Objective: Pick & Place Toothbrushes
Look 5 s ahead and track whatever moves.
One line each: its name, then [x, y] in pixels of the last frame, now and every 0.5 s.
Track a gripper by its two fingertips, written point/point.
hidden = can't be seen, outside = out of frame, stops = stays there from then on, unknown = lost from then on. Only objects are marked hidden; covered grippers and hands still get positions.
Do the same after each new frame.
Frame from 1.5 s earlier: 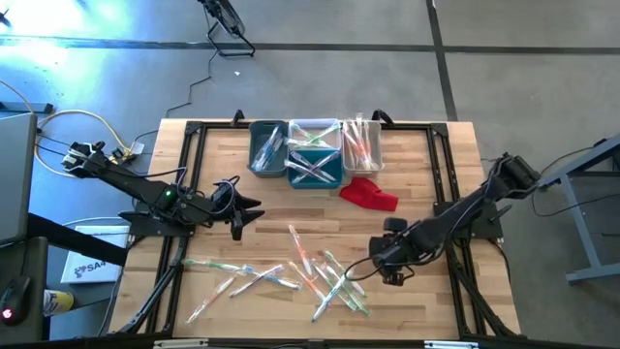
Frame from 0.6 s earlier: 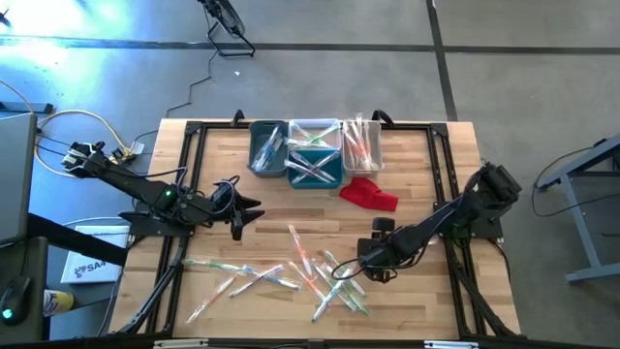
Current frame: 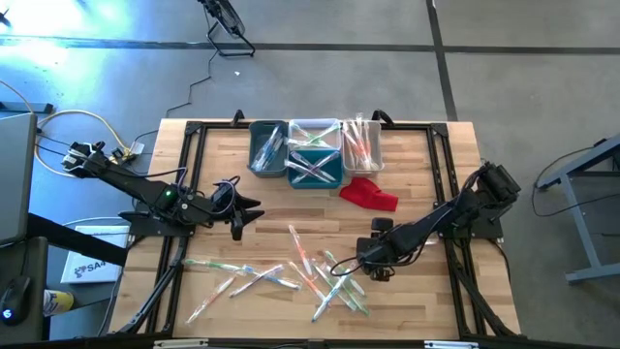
wrapped orange toothbrush: hidden hidden hidden hidden hidden [359, 184] [362, 155] [368, 139] [372, 137] stops
robot's right gripper: [372, 257]/[372, 249] [372, 256]/[372, 252] [371, 254]/[372, 252] [362, 247]/[363, 245] [352, 204]/[354, 202] [351, 163]/[353, 161] [358, 132]/[360, 130] [369, 112]/[371, 111] [366, 112]/[368, 111] [364, 113]/[366, 112] [363, 118]/[365, 117]

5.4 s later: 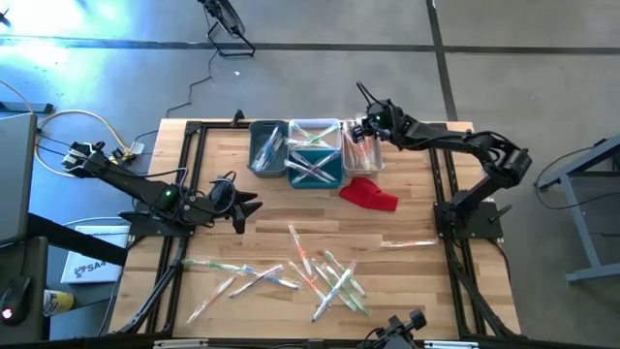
robot's right gripper: [363, 120]/[365, 119] [360, 121]/[367, 119] [354, 122]/[363, 118] [345, 141]/[348, 136] [340, 166]/[341, 163] [349, 200]/[350, 199] [360, 216]/[360, 216] [374, 221]/[374, 221] [379, 220]/[379, 220] [381, 230]/[381, 230] [385, 241]/[385, 239]

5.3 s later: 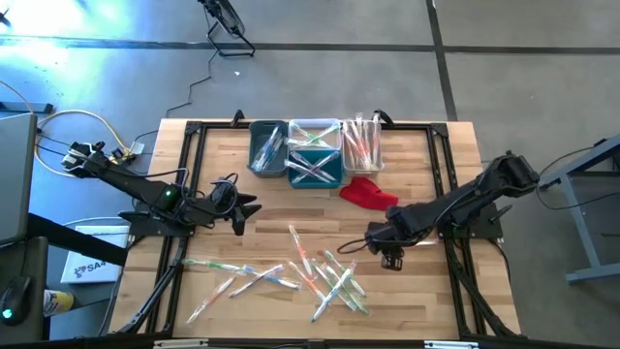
wrapped orange toothbrush: [410, 243] [410, 243] [410, 243] [408, 244] [405, 247] [401, 249] [385, 234] [367, 187] [368, 142] [360, 137] [355, 135]
robot's right gripper: [387, 248]/[388, 239] [387, 248]/[390, 239] [383, 249]/[386, 240] [383, 247]/[384, 241] [382, 245]/[383, 243] [372, 246]/[373, 244] [360, 230]/[360, 229] [347, 174]/[347, 174] [357, 122]/[357, 122] [343, 110]/[343, 110] [339, 115]/[340, 115]

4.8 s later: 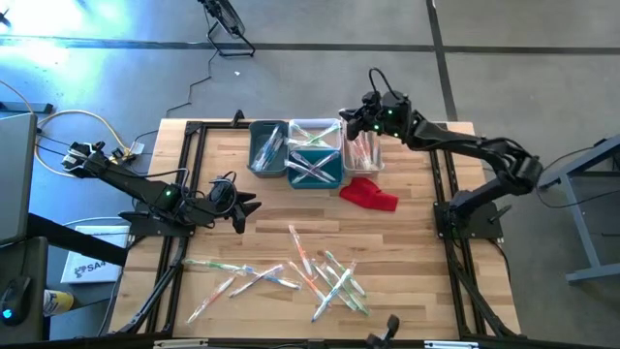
wrapped orange toothbrush: [356, 134] [355, 138] [355, 142] [355, 145] stops
robot's right gripper: [340, 113]/[341, 113] [339, 117]/[340, 117] [346, 120]/[346, 120] [349, 127]/[350, 126] [346, 127]/[352, 125] [349, 120]/[355, 118] [343, 124]/[347, 120] [330, 149]/[332, 145] [322, 157]/[323, 150] [324, 149]/[327, 143] [331, 135]/[336, 130]

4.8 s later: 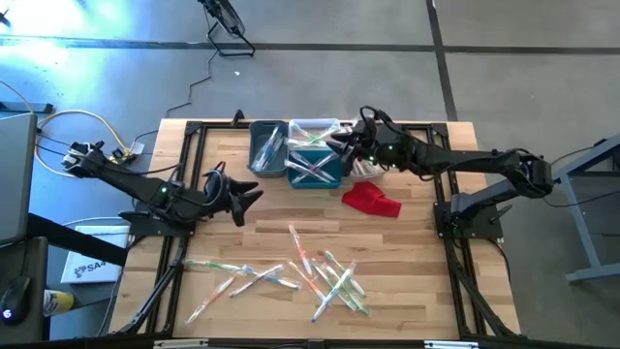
robot's left gripper: [259, 183]/[263, 191] [256, 193]/[260, 201] [257, 218]/[260, 228] [238, 257]/[242, 267] [212, 253]/[216, 263] [213, 251]/[216, 262] [220, 257]/[219, 269] [218, 258]/[217, 269] [218, 256]/[218, 267] [219, 256]/[219, 262] [218, 258]/[218, 259]

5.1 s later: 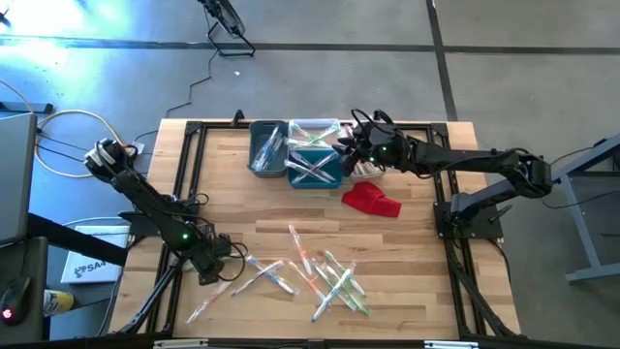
wrapped green toothbrush: [212, 260] [211, 258] [226, 239] [245, 215] [264, 185] [280, 145] [300, 123] [304, 112] [309, 122] stops
robot's left gripper: [218, 258]/[218, 259] [218, 253]/[218, 254] [233, 235]/[234, 236] [257, 215]/[258, 216] [274, 183]/[275, 184] [283, 143]/[284, 143] [300, 122]/[301, 122] [308, 109]/[309, 109] [313, 119]/[313, 120] stops
robot's right gripper: [333, 146]/[338, 141] [333, 145]/[338, 140] [333, 145]/[338, 141] [335, 147]/[340, 141] [339, 147]/[341, 144] [357, 130]/[357, 130] [370, 124]/[370, 124] [372, 120]/[372, 120] [372, 122]/[372, 122] [376, 120]/[376, 120] [374, 115]/[374, 115]

